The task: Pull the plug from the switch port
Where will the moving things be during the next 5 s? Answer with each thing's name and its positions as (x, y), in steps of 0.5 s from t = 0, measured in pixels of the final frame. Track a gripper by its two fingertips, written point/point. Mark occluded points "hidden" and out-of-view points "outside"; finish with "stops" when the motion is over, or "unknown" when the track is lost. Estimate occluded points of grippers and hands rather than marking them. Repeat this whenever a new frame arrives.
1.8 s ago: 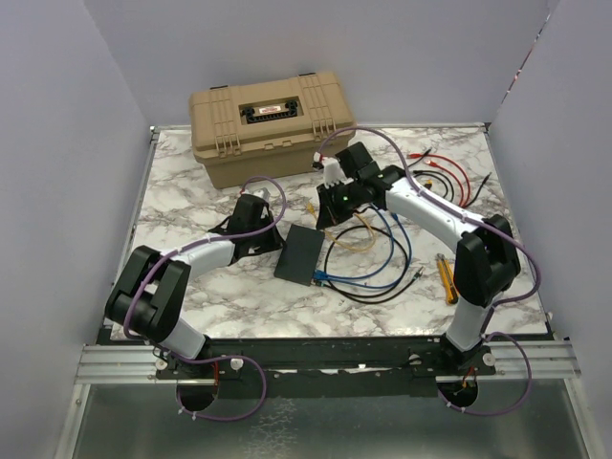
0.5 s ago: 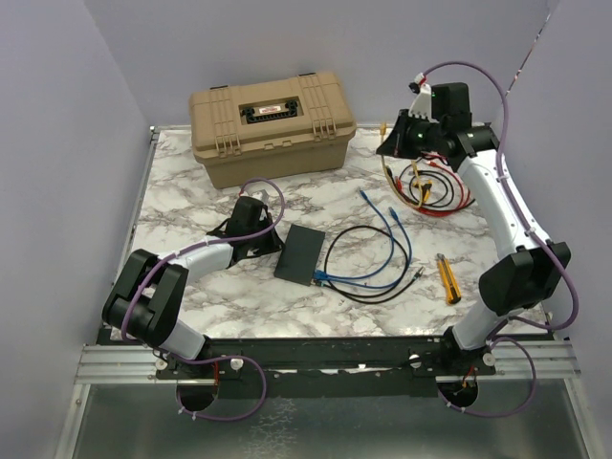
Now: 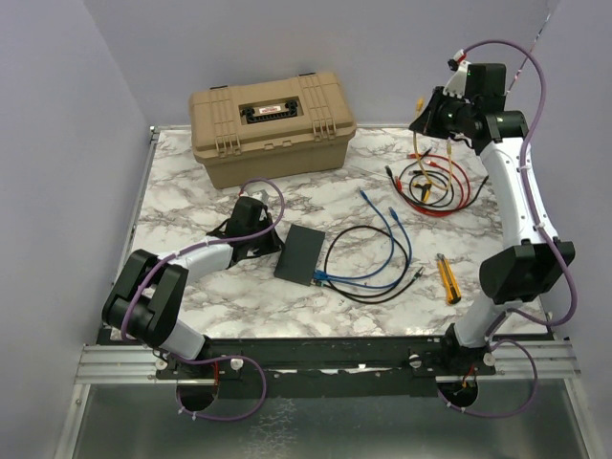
yellow ethernet cable: (432, 157) (441, 160) (445, 171) (440, 186) (436, 189) stops
robot's left gripper: (283, 247)/(283, 247) (283, 246)/(283, 246) (284, 245)/(284, 245) (285, 243)/(285, 243) (285, 242)/(285, 242) (285, 242)/(285, 242) (284, 243)/(285, 243) (282, 247)/(288, 246) (282, 251)/(290, 249) (286, 250)/(293, 249) (291, 252)/(301, 250)
robot's right gripper: (412, 128)/(412, 128) (421, 129)/(421, 129) (422, 150)/(422, 151) (413, 164)/(416, 164) (407, 167)/(428, 171) (386, 179)/(410, 182) (370, 203)/(393, 204) (347, 233)/(367, 232) (331, 249)/(346, 247) (317, 248)/(330, 250) (316, 244)/(330, 247)

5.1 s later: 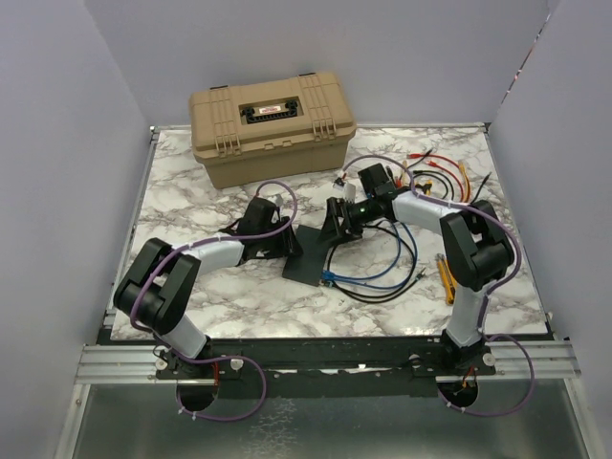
robot's right gripper: (317, 243)/(331, 244) (327, 251)/(342, 253) (335, 262)/(344, 265) (335, 263)/(343, 266) (329, 264)/(337, 266) (321, 256)/(327, 258) (324, 251)/(332, 251) (335, 268)/(343, 268) (334, 269)/(343, 269) (329, 268)/(340, 268) (325, 270)/(333, 271)

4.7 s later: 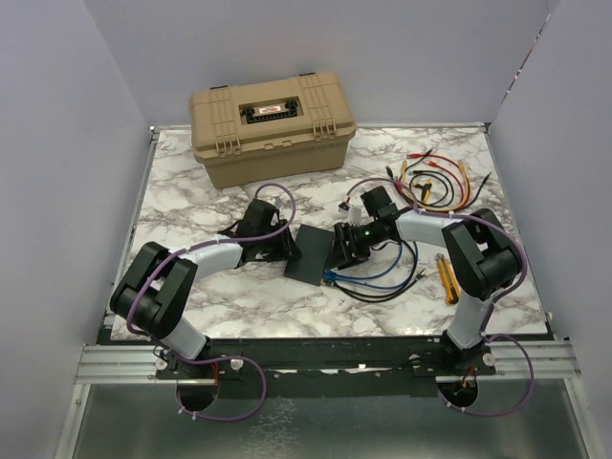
robot's right gripper: (327, 268)/(338, 268) (325, 271)/(330, 272) (328, 271)/(331, 273) (327, 272)/(329, 274) (325, 272)/(328, 274) (327, 273)/(327, 273) (329, 272)/(329, 272) (335, 270)/(335, 270) (341, 271)/(341, 271) (341, 259)/(348, 261) (347, 269)/(355, 270)

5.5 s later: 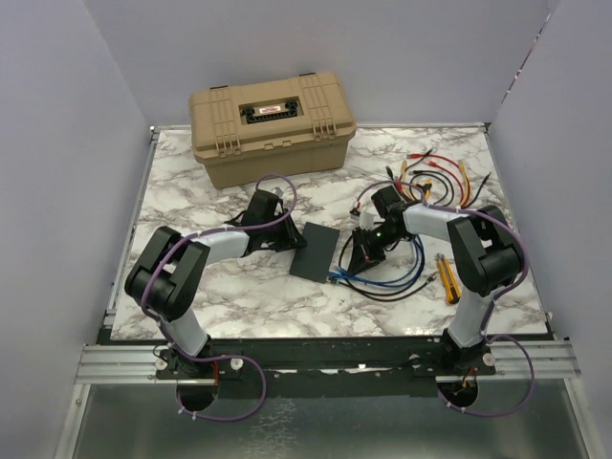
blue ethernet cable: (389, 253) (389, 243) (381, 227) (363, 194) (366, 165) (422, 158) (438, 184) (437, 194) (434, 203) stops
robot's right gripper: (350, 273)/(350, 273) (348, 250)/(348, 250) (343, 220)/(343, 220) (336, 172)/(336, 172) (343, 131)/(343, 131) (403, 107)/(404, 107) (413, 141)/(414, 141) (409, 156)/(421, 159) (405, 164)/(424, 169) (385, 190)/(404, 197) (340, 243)/(356, 246)

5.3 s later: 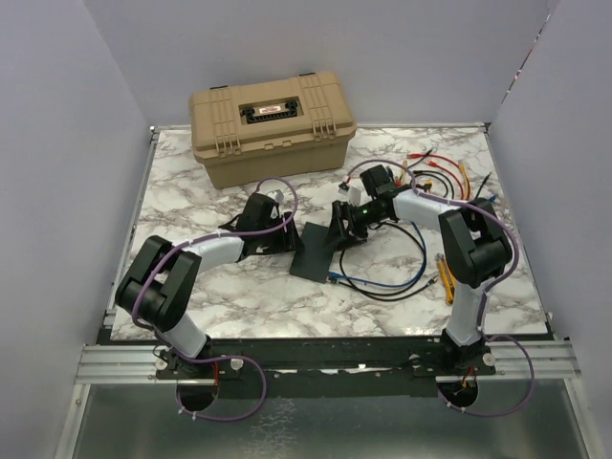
black network switch: (315, 252) (312, 246) (309, 239) (309, 238) (309, 238) (309, 238) (309, 238) (311, 240) stops
blue ethernet cable: (392, 259) (390, 247) (388, 234) stops
black ethernet cable: (383, 264) (381, 253) (379, 242) stops
robot's right gripper: (324, 245)/(337, 248) (317, 236)/(328, 242) (313, 225)/(328, 231) (326, 241)/(337, 244) (331, 252)/(337, 254) (329, 253)/(333, 255) (328, 253)/(331, 255) (329, 256)/(331, 258) stops

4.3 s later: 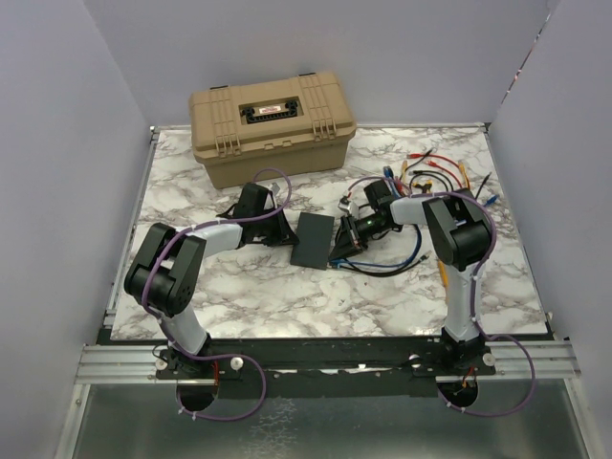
robot's right gripper: (331, 259)/(331, 260) (332, 258)/(333, 258) (335, 258)/(336, 258) (339, 256)/(340, 256) (345, 258)/(347, 258) (338, 257)/(344, 259) (335, 259)/(341, 261) stops

